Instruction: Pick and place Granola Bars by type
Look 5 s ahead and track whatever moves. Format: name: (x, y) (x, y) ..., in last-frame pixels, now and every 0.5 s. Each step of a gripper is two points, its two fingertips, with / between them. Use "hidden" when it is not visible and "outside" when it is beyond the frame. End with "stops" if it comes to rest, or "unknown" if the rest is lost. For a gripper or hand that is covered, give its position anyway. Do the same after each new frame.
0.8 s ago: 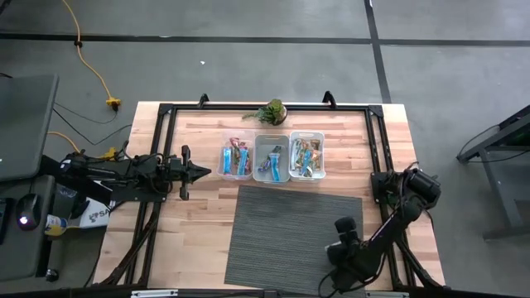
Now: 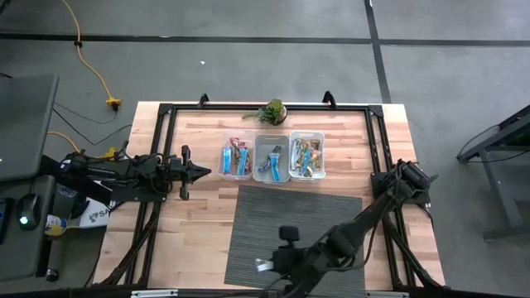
wrapped granola bar: (263, 265) (241, 253) (247, 193) (258, 124) (271, 93) (262, 84) hidden (263, 161) (262, 162) (261, 165) (260, 166)
robot's right gripper: (269, 269)/(269, 264) (240, 261)/(240, 255) (229, 204)/(231, 199) (253, 125)/(257, 124) (266, 92)/(270, 93) (257, 88)/(262, 88) (256, 123)/(259, 123) (264, 157)/(267, 157) (266, 160)/(269, 160) (264, 160)/(271, 160) (264, 149)/(268, 148)

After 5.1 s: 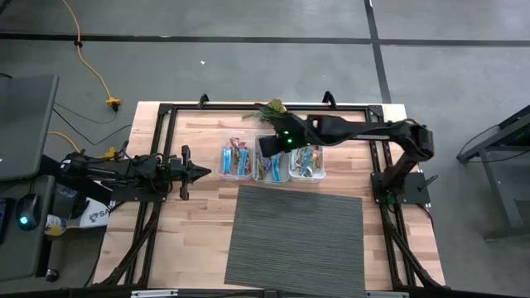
robot's right gripper: (266, 147)/(268, 147) (283, 137)/(284, 137) (305, 142)/(305, 142) (330, 150)/(330, 150) (337, 160)/(337, 160) (328, 170)/(328, 170) (323, 183)/(323, 183) (326, 191)/(326, 191) (326, 188)/(326, 188) stops

